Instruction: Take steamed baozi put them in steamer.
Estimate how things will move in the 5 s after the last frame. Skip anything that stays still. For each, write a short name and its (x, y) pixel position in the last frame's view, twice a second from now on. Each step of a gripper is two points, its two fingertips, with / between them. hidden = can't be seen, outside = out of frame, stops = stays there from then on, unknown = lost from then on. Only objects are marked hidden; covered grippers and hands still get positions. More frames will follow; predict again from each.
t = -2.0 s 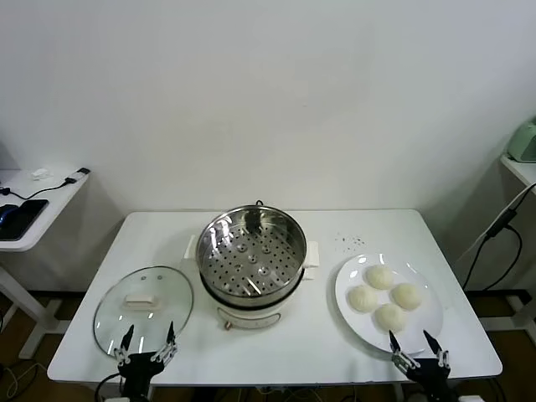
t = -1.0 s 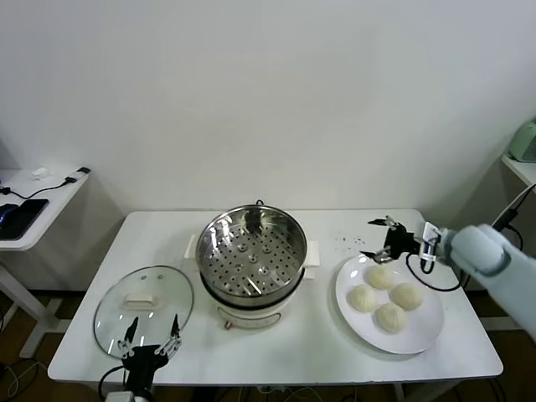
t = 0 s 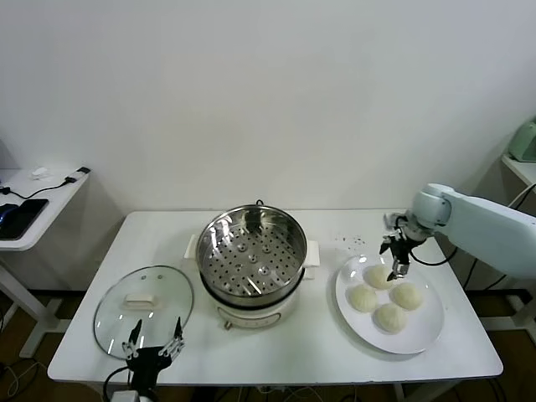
white baozi: (379, 276) (379, 276) (379, 276) (378, 274) (363, 236) (323, 234) (284, 231) (258, 231) (255, 235) stops
robot's left gripper: (140, 321)/(178, 318) (144, 324)/(181, 322) (145, 326)/(182, 324) (146, 326)/(183, 323) (149, 324)/(186, 323) (145, 324)/(183, 323) (145, 327)/(183, 326) (147, 327)/(184, 325) stops
robot's right gripper: (384, 258)/(390, 284) (383, 263)/(388, 289) (381, 265)/(384, 289) (381, 262)/(385, 283) (350, 217)/(360, 239) (278, 215)/(301, 232) (255, 224)/(280, 232) (247, 228)/(270, 235) (240, 225)/(269, 235) (277, 196)/(306, 211) (355, 231)/(373, 259)

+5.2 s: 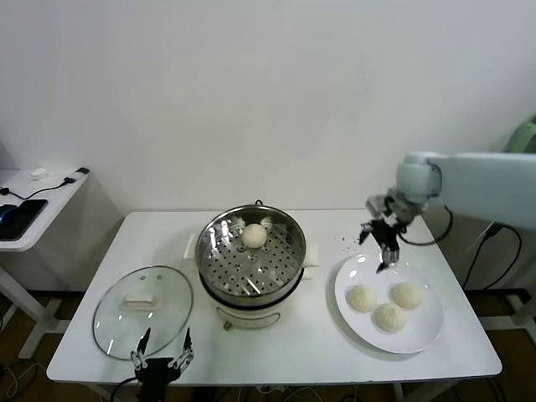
white baozi: (362, 298) (362, 298) (362, 298) (361, 285) (351, 244) (304, 247) (257, 249) (228, 252) (224, 255) stops
robot's right gripper: (366, 253)/(380, 282) (367, 279)/(375, 308) (364, 284)/(370, 310) (364, 277)/(369, 298) (344, 214)/(349, 236) (265, 209)/(267, 232) (237, 233)/(238, 254) (229, 243)/(229, 264) (231, 230)/(233, 259) (314, 213)/(323, 242) (383, 263)/(393, 295)

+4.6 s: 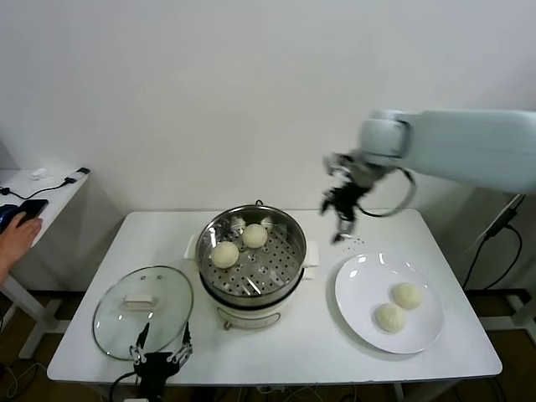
white baozi: (390, 317) (390, 317) (390, 317) (387, 303) (383, 288) (350, 255) (286, 236) (257, 271) (248, 282) stops
robot's right gripper: (336, 222)/(346, 252) (388, 273)/(398, 305) (392, 294)/(400, 326) (390, 301)/(397, 332) (386, 301)/(393, 325) (352, 224)/(364, 247) (264, 235)/(290, 249) (245, 277)/(273, 282) (233, 283)/(264, 287) (237, 260)/(272, 269) (327, 206)/(351, 231)

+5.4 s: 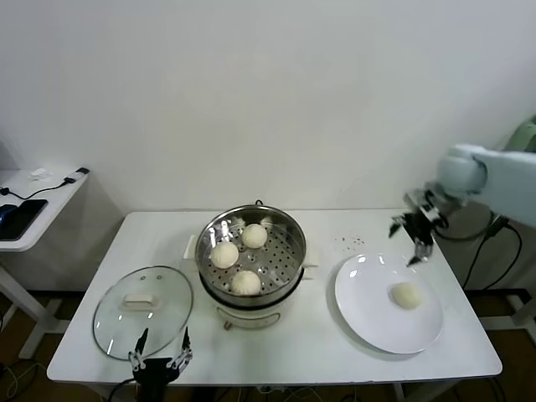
white baozi: (407, 296) (407, 296) (407, 296) (405, 288) (369, 246) (308, 225) (280, 242) (278, 253) (279, 256) stops
robot's left gripper: (146, 330)/(185, 328) (147, 334)/(186, 332) (146, 334)/(185, 332) (148, 335)/(187, 333) (148, 332)/(187, 331) (149, 329)/(188, 328) (148, 330)/(187, 328) (147, 329)/(186, 328) (146, 330)/(185, 329) (140, 323)/(180, 320) (131, 308)/(171, 303)
robot's right gripper: (395, 242)/(410, 271) (410, 277)/(420, 306) (410, 284)/(418, 314) (406, 284)/(412, 306) (377, 237)/(382, 260) (303, 208)/(308, 233) (281, 237)/(285, 260) (284, 246)/(287, 270) (278, 234)/(280, 264) (294, 174)/(283, 202) (366, 155)/(341, 175)

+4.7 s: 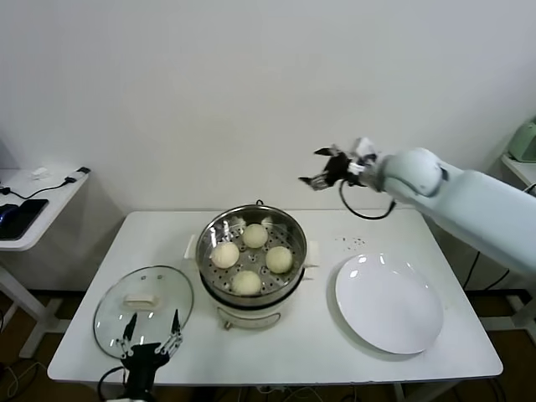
glass lid with white handle: (143, 312) (143, 312) (143, 312) (143, 312) (143, 312) (143, 312) (143, 312) (143, 312) (129, 306) (106, 276) (160, 266)
robot's left gripper: (136, 317)/(176, 313) (128, 302)/(167, 298) (113, 295)/(154, 293) (100, 290)/(137, 299) (115, 298)/(132, 313) (126, 289)/(137, 305) (128, 286)/(136, 301) (135, 291)/(138, 297) (125, 288)/(126, 289) (91, 258)/(93, 260) (142, 235)/(143, 237)
robot's right gripper: (320, 155)/(303, 181) (387, 167)/(359, 182) (411, 245)/(381, 251) (416, 285)/(384, 286) (416, 293)/(383, 291) (418, 301)/(385, 299) (418, 305)/(385, 302) (418, 303)/(385, 301) (418, 303)/(384, 301) (417, 303)/(383, 301) (413, 303)/(379, 302)

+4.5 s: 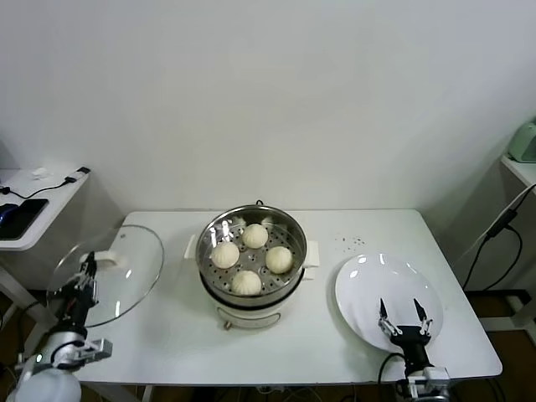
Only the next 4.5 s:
glass lid with white handle: (106, 276) (160, 266) (214, 255) (248, 249) stops
robot's left gripper: (91, 258)/(93, 260) (142, 235)/(143, 237) (208, 228)/(209, 230) (242, 222)/(243, 224) (247, 225)/(247, 227) (245, 226)/(245, 228) (246, 229)/(246, 231) (244, 225)/(249, 241) (213, 214)/(240, 236) (141, 239)/(179, 246)
robot's right gripper: (417, 303)/(383, 301) (413, 303)/(379, 302) (412, 305)/(379, 304) (414, 304)/(380, 303) (414, 304)/(381, 302) (412, 301)/(378, 299) (410, 300)/(377, 298) (409, 299)/(375, 298) (405, 301)/(372, 300) (412, 303)/(379, 301)

